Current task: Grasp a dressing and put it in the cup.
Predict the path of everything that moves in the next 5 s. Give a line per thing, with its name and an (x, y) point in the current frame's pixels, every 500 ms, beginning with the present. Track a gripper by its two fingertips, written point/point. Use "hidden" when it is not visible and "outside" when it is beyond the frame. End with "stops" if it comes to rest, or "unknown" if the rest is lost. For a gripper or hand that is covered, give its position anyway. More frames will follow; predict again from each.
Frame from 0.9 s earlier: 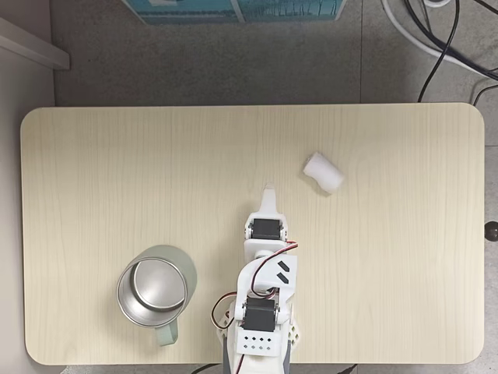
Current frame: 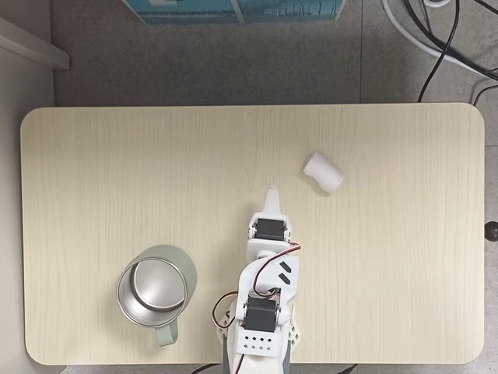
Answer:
white gauze dressing roll: (324, 173) (324, 173) (324, 173) (324, 173) (324, 173) (324, 173) (321, 177) (324, 175) (283, 185) (221, 207) (149, 257)
white robot gripper: (273, 189)/(272, 183) (276, 193)/(275, 194) (293, 190)/(291, 197) (326, 174)/(319, 188) (340, 157)/(322, 188) (332, 158)/(318, 189) (323, 171)/(317, 186) (327, 169)/(321, 184) (285, 176)/(283, 193) (221, 199)/(224, 214) (143, 254)/(156, 263)

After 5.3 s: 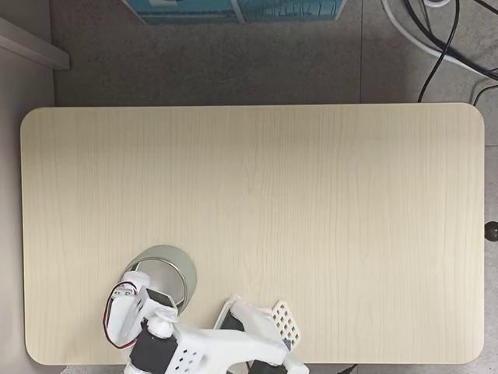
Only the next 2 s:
white gauze dressing roll: (133, 294) (141, 294) (148, 292) hidden hidden
white robot gripper: (128, 296)/(144, 299) (135, 295)/(151, 298) (141, 291)/(157, 295) (138, 290)/(162, 297) (142, 290)/(165, 297)

